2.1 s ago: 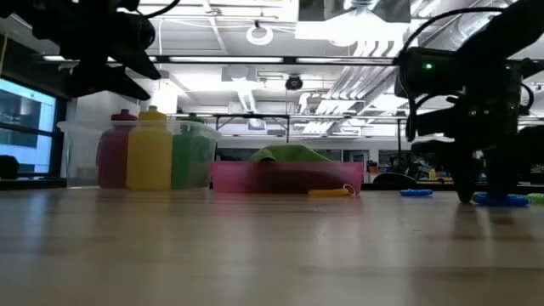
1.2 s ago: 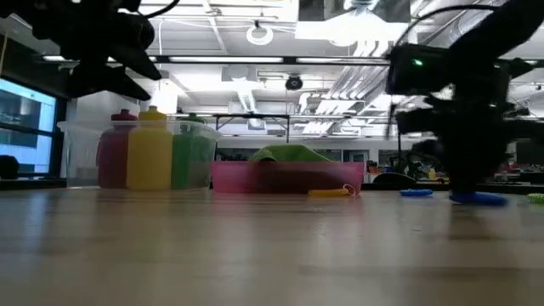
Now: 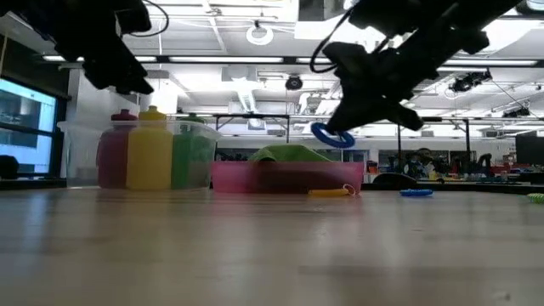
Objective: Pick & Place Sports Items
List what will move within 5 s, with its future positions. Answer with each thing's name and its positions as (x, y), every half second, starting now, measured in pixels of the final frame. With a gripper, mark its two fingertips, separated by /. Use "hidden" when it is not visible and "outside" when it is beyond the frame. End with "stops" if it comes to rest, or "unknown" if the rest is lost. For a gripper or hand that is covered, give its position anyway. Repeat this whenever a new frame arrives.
blue coil wristband: (332, 135) (299, 108) (289, 99) (288, 96) (289, 95) (288, 91) (274, 95) (219, 88) (97, 83) hidden hidden
left gripper: (147, 75)/(154, 92) (195, 62)/(201, 80) (251, 91)/(256, 102) (286, 106)/(290, 113) (284, 87)/(288, 97) (283, 78)/(287, 87) (273, 90)/(275, 94) (216, 81)/(215, 86) (96, 72)/(94, 79) outside outside
right gripper: (326, 128)/(330, 133) (294, 99)/(297, 104) (285, 90)/(288, 94) (283, 86)/(286, 92) (284, 85)/(286, 91) (284, 83)/(286, 89) (270, 62)/(277, 81) (268, 50)/(275, 74) (273, 54)/(280, 79) (286, 75)/(291, 95) (299, 84)/(303, 100)

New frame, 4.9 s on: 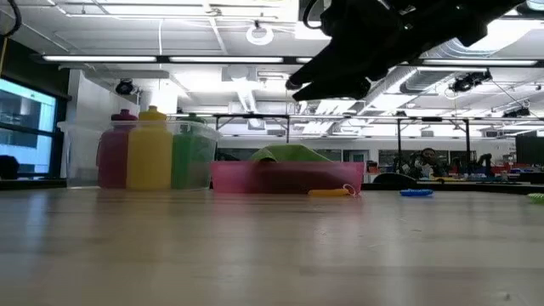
purple coil wristband: hidden hidden hidden hidden hidden hidden hidden hidden (465, 147) (354, 64) (319, 25)
left gripper: outside outside outside outside outside (70, 53)/(63, 66) (77, 56)/(75, 68) (80, 57)/(77, 68) (100, 56)/(98, 62) (150, 32)/(149, 37) (180, 12)/(182, 14)
right gripper: (288, 80)/(292, 97) (341, 101)/(346, 110) (394, 122)/(400, 123) (483, 132)/(524, 109) (508, 164)/(542, 148) (533, 200)/(542, 196) (542, 205)/(542, 205) (537, 196)/(540, 196) (485, 141)/(496, 143) (372, 56)/(378, 63) (320, 30)/(324, 38)

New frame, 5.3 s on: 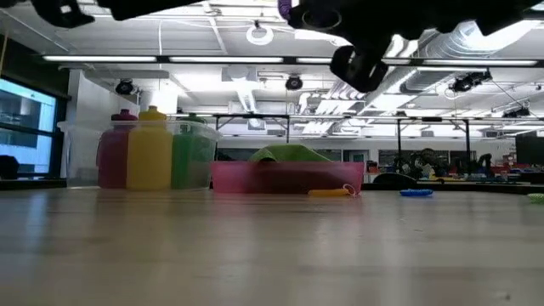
purple coil wristband: (298, 2) (306, 2) (301, 12) (296, 20) (292, 20) (289, 20) (287, 18) (287, 17) (287, 20) (283, 24) (279, 28)
left gripper: (199, 0)/(202, 1) (233, 0)/(233, 11) (258, 2)/(250, 28) (278, 7)/(264, 43) (276, 19)/(263, 51) (275, 32)/(261, 59) (277, 33)/(262, 60) (282, 28)/(263, 58) (285, 27)/(264, 57) (281, 32)/(266, 55) (278, 38)/(268, 53)
right gripper: (288, 14)/(291, 23) (296, 10)/(298, 20) (288, 28)/(290, 37) (281, 42)/(283, 51) (277, 40)/(280, 49) (274, 38)/(277, 47) (273, 38)/(275, 47) (274, 39)/(275, 48) (272, 40)/(274, 52) (270, 34)/(273, 59) (268, 29)/(272, 67)

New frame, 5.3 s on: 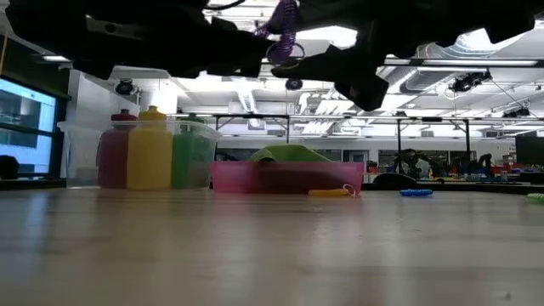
purple coil wristband: (276, 31) (228, 41) (90, 31) hidden hidden hidden hidden hidden hidden hidden hidden
left gripper: (275, 41)/(269, 52) (226, 41)/(221, 49) (88, 29)/(84, 36) outside outside outside outside (49, 63)/(80, 80) (99, 67)/(134, 63) (113, 90)/(126, 86) (118, 99)/(122, 95)
right gripper: (266, 25)/(271, 71) (266, 57)/(278, 91) (273, 80)/(287, 106) (279, 85)/(292, 111) (281, 82)/(292, 110) (300, 71)/(306, 100) (352, 63)/(355, 90) (439, 109)/(455, 125) (502, 151)/(528, 152) (520, 178)/(540, 176) (526, 197)/(542, 196)

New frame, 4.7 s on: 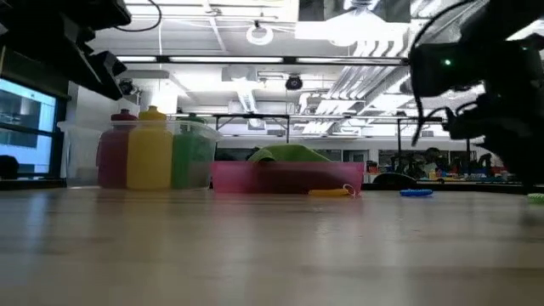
green coil wristband: (541, 198) (541, 198) (538, 198) (514, 195) (447, 148) (379, 102) (338, 64) (314, 38) (304, 33) stops
left gripper: (118, 99)/(122, 95) (118, 99)/(122, 95) (118, 99)/(122, 95) (119, 99)/(123, 95) (135, 59)/(142, 66) (150, 20)/(161, 37) (204, 30)/(212, 45) (274, 61)/(271, 68) (300, 60)/(290, 74) (306, 38)/(300, 57) (308, 38)/(302, 52)
right gripper: (527, 189)/(542, 186) (525, 203)/(542, 202) (531, 203)/(542, 203) (508, 197)/(517, 197) (441, 143)/(448, 145) (374, 89)/(378, 93) (333, 47)/(337, 52) (311, 19)/(314, 25) (303, 12)/(306, 18) stops

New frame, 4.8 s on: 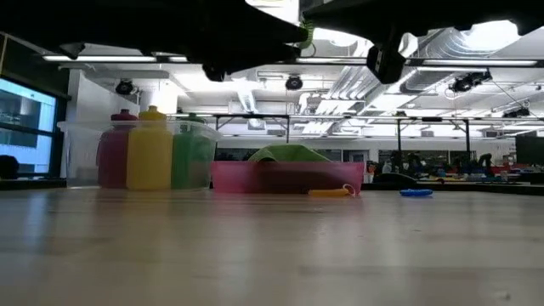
green coil wristband: (304, 32) (309, 32) (309, 33) (301, 50) (275, 70) (167, 64) (17, 29) hidden hidden hidden hidden
left gripper: (309, 33)/(301, 53) (306, 44)/(304, 50) (305, 48)/(303, 53) (300, 56)/(299, 62) (272, 70)/(271, 75) (166, 61)/(164, 68) (21, 28)/(18, 36) outside outside outside (12, 74)/(40, 80)
right gripper: (302, 14)/(304, 20) (302, 14)/(304, 20) (302, 13)/(304, 20) (305, 4)/(307, 29) (304, 0)/(307, 39) (303, 0)/(306, 41) (303, 1)/(306, 41) (304, 2)/(306, 40) (313, 14)/(315, 47) (354, 64)/(357, 85) (388, 105)/(391, 115)

